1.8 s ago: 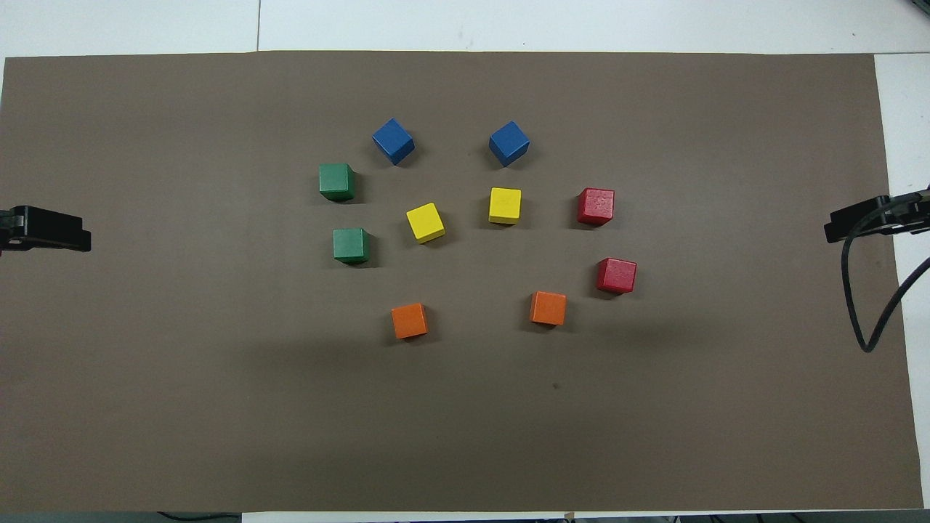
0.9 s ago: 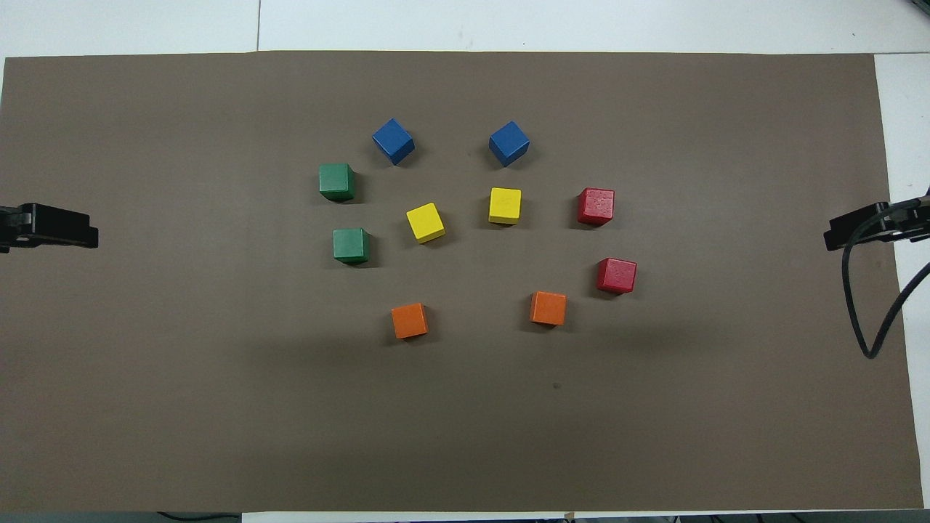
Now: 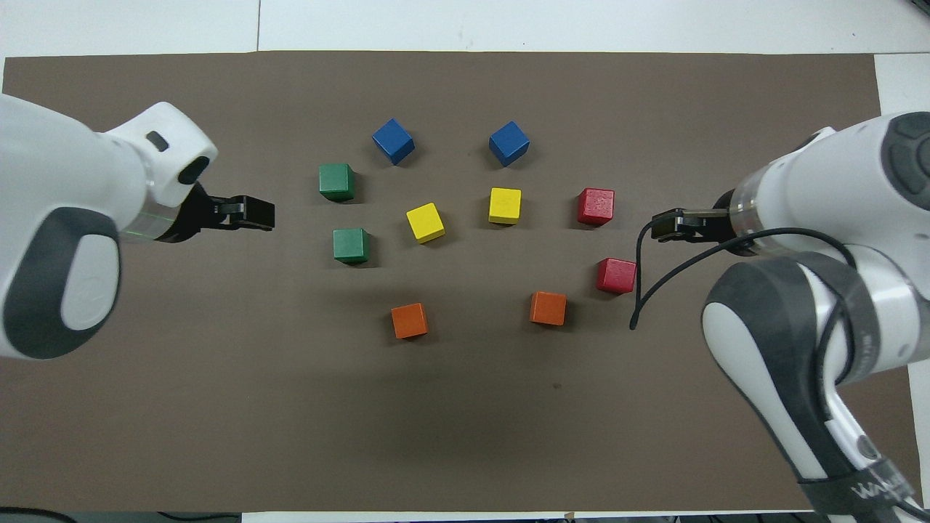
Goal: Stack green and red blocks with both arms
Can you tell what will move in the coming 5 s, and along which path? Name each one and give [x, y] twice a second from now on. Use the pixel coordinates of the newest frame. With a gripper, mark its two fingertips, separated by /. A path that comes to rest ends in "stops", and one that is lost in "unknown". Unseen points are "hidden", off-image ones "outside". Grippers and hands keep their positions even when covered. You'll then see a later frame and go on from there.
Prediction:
green block: [350, 245] [350, 245] [350, 245] [350, 245] [351, 246] [296, 229] [196, 223] [128, 255] [125, 267] stops
red block: [616, 276] [616, 276] [616, 276] [616, 276] [611, 275] [668, 244] [753, 216] [756, 228] [741, 241] [740, 243] hidden
robot's left gripper: [287, 219]/[225, 221] [331, 220]/[276, 222] [365, 227]/[313, 231] [371, 235]/[321, 240] [372, 244]/[342, 247] [350, 230]/[321, 234] [193, 222]/[161, 225] [134, 263]/[104, 264] [142, 267]/[113, 269] [143, 266]/[115, 268] [146, 260]/[99, 261]
robot's right gripper: [709, 240]/[646, 234] [681, 249]/[624, 241] [655, 259]/[602, 249] [652, 268]/[600, 256] [635, 273]/[586, 263] [645, 263]/[616, 258] [790, 210]/[759, 214] [766, 225]/[737, 230] [750, 239]/[721, 243] [764, 236]/[716, 243] [783, 193]/[724, 193]

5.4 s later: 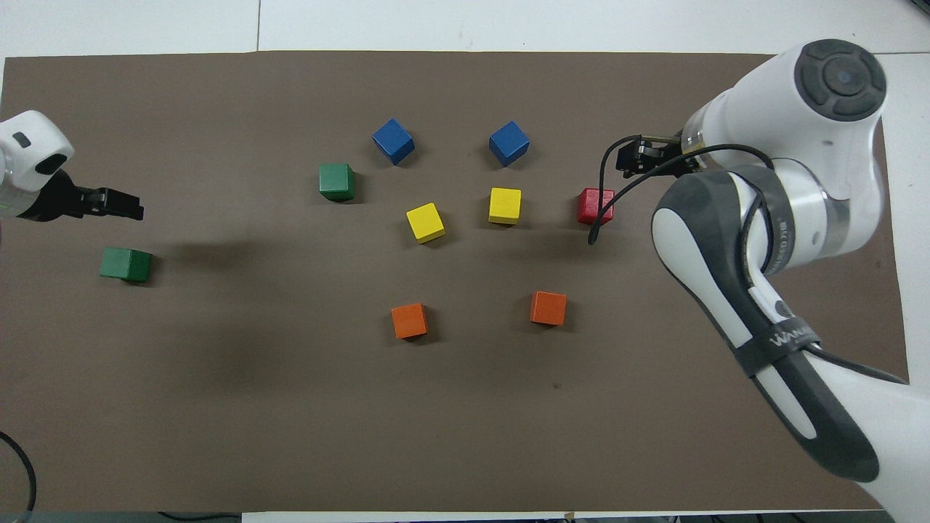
green block: [336, 182] [336, 182] [336, 182] [336, 182] [336, 182] [330, 182] [262, 181] [128, 214] [88, 249] [101, 255] [104, 256]
red block: [596, 206] [596, 206] [596, 206] [596, 206] [603, 204] [657, 195] [747, 204] [763, 230] [758, 237] stops
robot's left gripper: [129, 224]/[74, 222] [256, 181]/[199, 181] [332, 165]/[280, 164] [353, 166]/[303, 165] [362, 178]/[313, 176] [351, 185]/[322, 184] [282, 169]/[250, 170] [134, 220]/[101, 216] [111, 255]/[79, 250] [122, 258]/[91, 252] [126, 259]/[95, 254]
robot's right gripper: [695, 180]/[635, 170] [655, 176]/[601, 168] [628, 179]/[576, 172] [619, 193]/[570, 186] [607, 202]/[577, 199] [676, 181]/[645, 183] [789, 204]/[756, 209] [768, 226]/[737, 229] stops

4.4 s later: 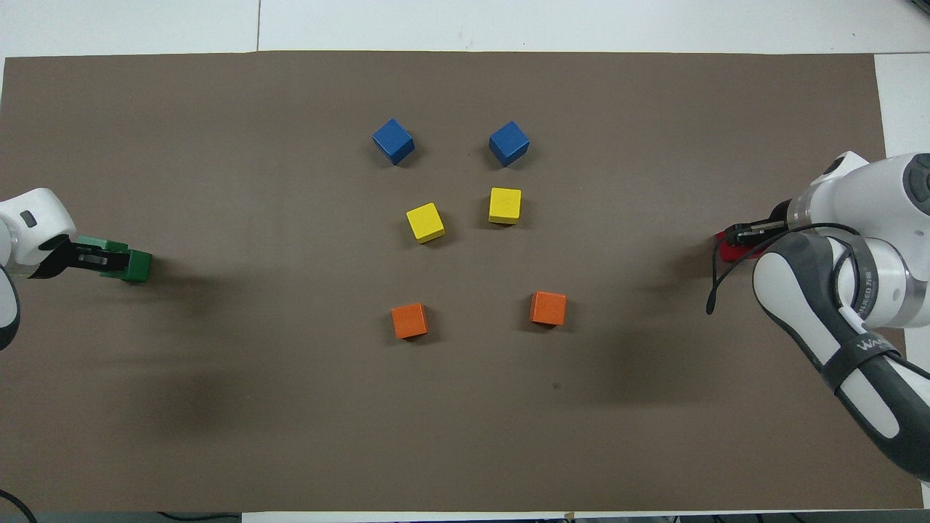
robot's left gripper: [120, 257]/[88, 251] [125, 258]/[94, 253] [126, 259]/[95, 254] [132, 262]/[88, 254] [113, 246]/[59, 236] [55, 213]/outside [38, 212]/outside [53, 236]/outside [65, 224]/outside [86, 222]/[7, 233] [79, 212]/outside
robot's right gripper: [765, 234]/[734, 237] [766, 236]/[735, 238] [768, 232]/[738, 234] [768, 232]/[738, 234] [772, 232]/[735, 235] [780, 229]/[727, 233] [792, 220]/[732, 223] [857, 250]/[784, 253] outside/[846, 262] [922, 238]/[838, 241] [924, 229]/[839, 233]

